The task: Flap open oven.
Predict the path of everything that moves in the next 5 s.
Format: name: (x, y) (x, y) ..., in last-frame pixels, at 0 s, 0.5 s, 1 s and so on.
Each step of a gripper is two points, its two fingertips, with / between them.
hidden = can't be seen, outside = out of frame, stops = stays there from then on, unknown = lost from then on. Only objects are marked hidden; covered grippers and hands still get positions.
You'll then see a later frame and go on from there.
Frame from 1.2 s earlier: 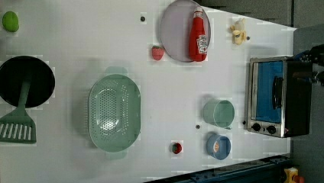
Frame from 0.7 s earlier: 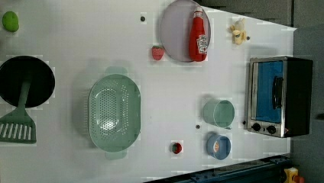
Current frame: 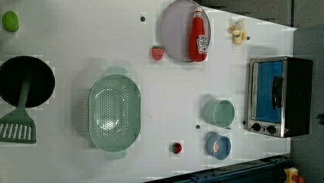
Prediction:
blue oven door with black handle: (269, 92) (269, 92) (269, 92) (269, 92) (269, 92) (267, 92) (265, 92) (258, 91) (246, 91) (241, 90) (241, 90)
robot gripper: outside (308, 116)/(310, 114) (308, 96)/(310, 95) (288, 95)/(292, 94) (277, 95)/(281, 95) (272, 93)/(276, 92) (265, 91)/(269, 90) (250, 89)/(254, 89) (232, 90)/(236, 90) (227, 88)/(231, 88) (226, 86)/(230, 85)

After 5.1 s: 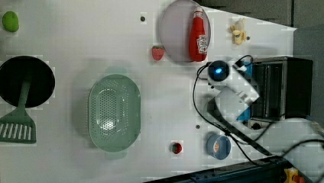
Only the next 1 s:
robot gripper: (226, 85)/(230, 84) (232, 73)/(234, 66) (257, 70)/(252, 63)

